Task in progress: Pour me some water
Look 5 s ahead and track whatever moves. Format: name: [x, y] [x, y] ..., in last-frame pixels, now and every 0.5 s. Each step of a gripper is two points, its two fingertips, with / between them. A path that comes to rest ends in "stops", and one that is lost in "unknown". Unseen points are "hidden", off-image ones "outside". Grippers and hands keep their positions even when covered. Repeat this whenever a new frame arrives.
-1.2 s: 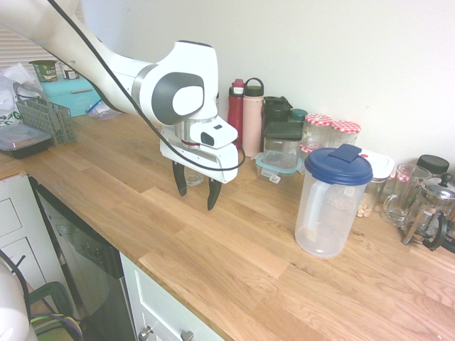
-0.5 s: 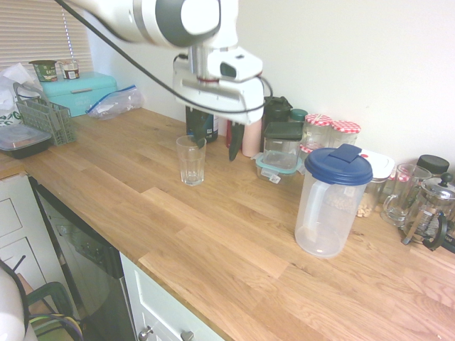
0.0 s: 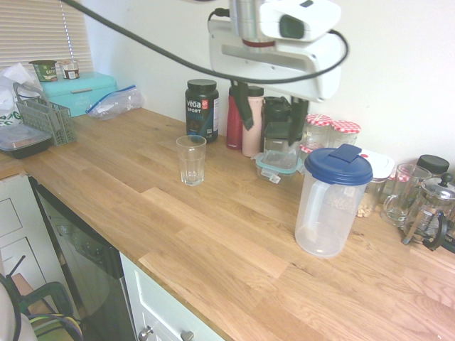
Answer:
clear pitcher with blue lid: [331, 201] [331, 201] [331, 201] [331, 201] [330, 201] [315, 192] [279, 164] [242, 137] [222, 134] [218, 145] [216, 150]
gripper: [290, 140]/[252, 126] [324, 191]/[280, 172] [329, 214]/[288, 197] [332, 211]/[297, 198] [326, 208]/[307, 200] [318, 205]/[314, 204] [308, 153]/[304, 152] [243, 112]/[239, 112] [225, 111]/[222, 112] [221, 112]/[218, 112] [215, 116]/[213, 117]

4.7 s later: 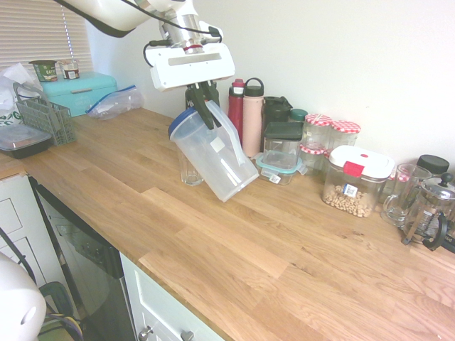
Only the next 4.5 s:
clear pitcher with blue lid: [213, 151] [220, 150] [225, 135] [231, 120] [237, 111] [253, 142] [269, 174] [287, 196] [307, 200] [323, 204]
gripper: [216, 120]/[214, 121] [220, 121]/[218, 121] [228, 110]/[226, 111] [231, 105]/[229, 106] [252, 66]/[250, 67] [268, 91]/[264, 91] [253, 155]/[249, 155] [286, 183]/[283, 182] [301, 187]/[299, 186] [301, 190]/[299, 188]

